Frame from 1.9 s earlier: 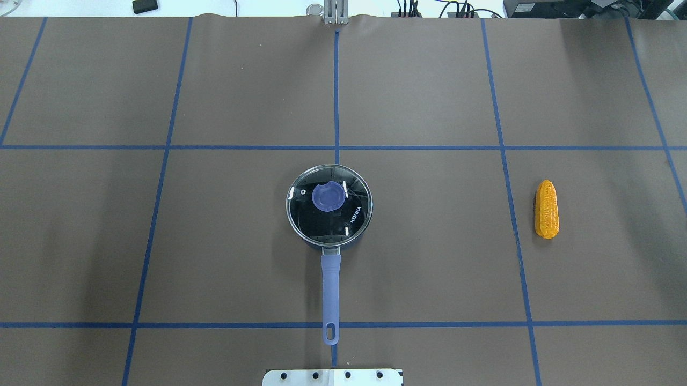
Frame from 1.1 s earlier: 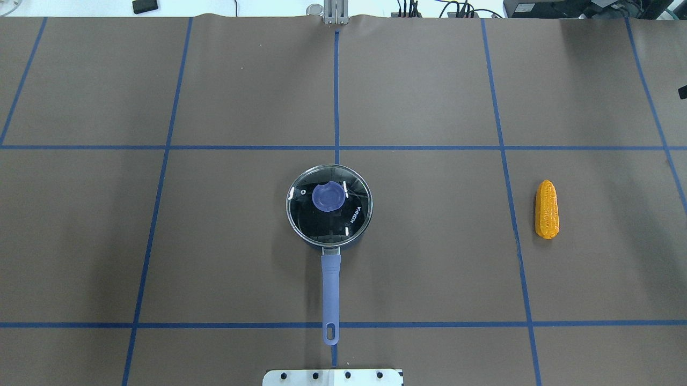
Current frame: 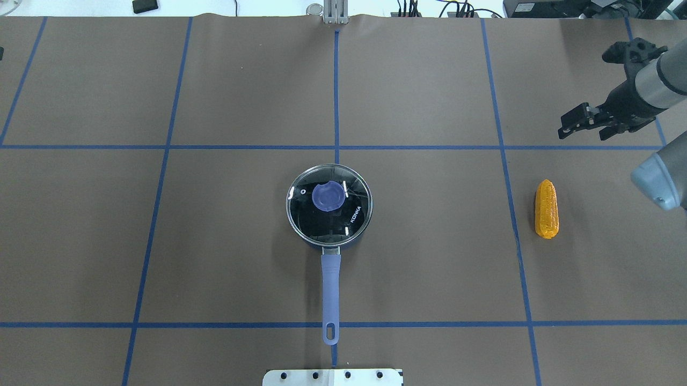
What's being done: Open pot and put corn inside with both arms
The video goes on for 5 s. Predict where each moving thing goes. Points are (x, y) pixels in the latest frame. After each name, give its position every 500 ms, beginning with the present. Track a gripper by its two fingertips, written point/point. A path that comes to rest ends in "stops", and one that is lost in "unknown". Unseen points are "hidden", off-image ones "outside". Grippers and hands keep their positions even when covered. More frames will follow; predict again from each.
yellow corn cob: (546, 209) (546, 209) (546, 209) (546, 209) (545, 210) (544, 209) (542, 195) (542, 169) (535, 143) (535, 139) (535, 137)
robot's left gripper: outside/(23, 56) (47, 54)/(83, 52) (100, 60)/(140, 57) (125, 66)/(168, 64) (130, 68)/(173, 66) (136, 73)/(180, 71) (179, 96)/(224, 95) (240, 129)/(287, 128) (285, 158)/(332, 160) (302, 171)/(347, 174) (306, 179)/(350, 183)
robot's right gripper: (554, 142)/(593, 144) (543, 172)/(583, 173) (534, 203)/(574, 202) (532, 212)/(571, 209) (533, 213)/(559, 211) (534, 213)/(552, 212) (532, 199)/(549, 198) (532, 171)/(549, 171) (524, 142)/(542, 142) stops

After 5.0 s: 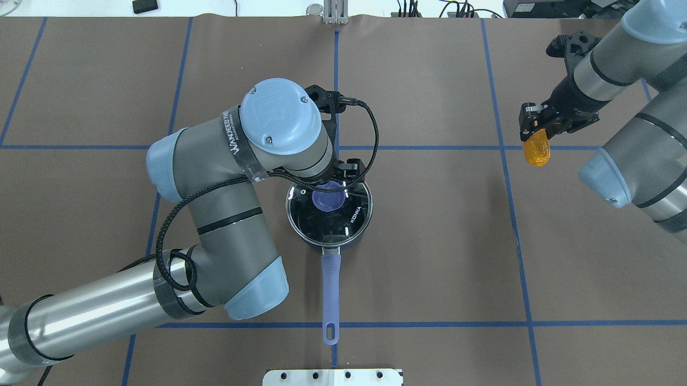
yellow corn cob: (535, 137) (535, 137) (535, 137) (535, 137) (535, 137) (528, 132) (505, 131) (442, 134) (381, 165) (345, 184) (340, 198)
glass lid with blue knob: (330, 205) (330, 205) (330, 205) (330, 205) (329, 204) (310, 200) (278, 194) (203, 179) (142, 170) (106, 173) (94, 176)
robot's left gripper: (306, 179)/(350, 183) (307, 186)/(350, 193) (310, 191)/(350, 198) (312, 193)/(346, 200) (315, 193)/(346, 199) (306, 187)/(338, 194) (253, 177)/(284, 188) (184, 164)/(211, 177) (128, 155)/(151, 168) (87, 160)/(107, 173) (66, 166)/(86, 180)
robot's right gripper: (523, 137)/(542, 138) (524, 137)/(542, 138) (524, 137)/(543, 138) (524, 137)/(542, 137) (524, 137)/(542, 137) (520, 134)/(539, 135) (492, 122)/(511, 125) (429, 132)/(448, 136) (373, 160)/(393, 165) (336, 180)/(355, 184) (328, 193)/(347, 197)

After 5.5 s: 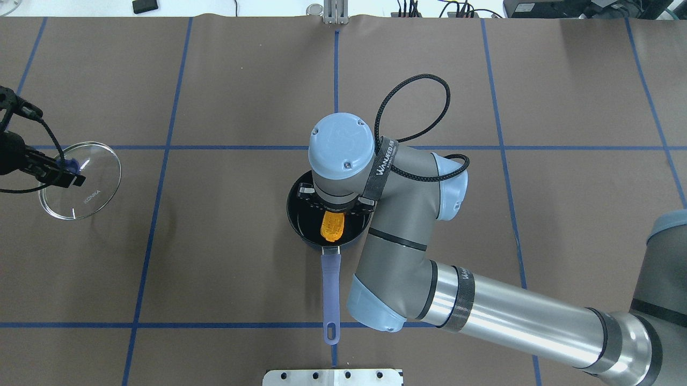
robot's left gripper: (62, 167)/(82, 181) (58, 169)/(78, 183) (52, 174)/(72, 188) (55, 172)/(75, 186) (63, 168)/(83, 181) (64, 170)/(83, 183) (65, 171)/(84, 184) (67, 173)/(86, 186) (65, 173)/(87, 187) (69, 167)/(93, 184) (49, 148)/(75, 165)
robot's right gripper: (328, 208)/(347, 212) (329, 209)/(349, 212) (324, 171)/(367, 178) (352, 126)/(397, 135) (380, 117)/(425, 124) (385, 117)/(430, 123) (387, 118)/(432, 124) (388, 118)/(432, 124) (389, 119)/(433, 125) (399, 111)/(444, 116) (475, 89)/(518, 90)

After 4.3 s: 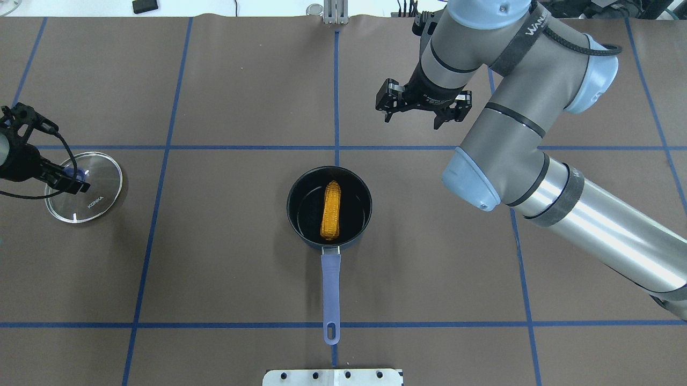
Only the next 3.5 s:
robot's left gripper: (66, 171)/(89, 186) (65, 158)/(90, 175) (3, 116)/(29, 135) outside outside outside outside outside
robot's right gripper: (392, 116)/(436, 122) (440, 97)/(484, 100) (540, 83)/(583, 80) (635, 83)/(677, 78) outside outside outside outside

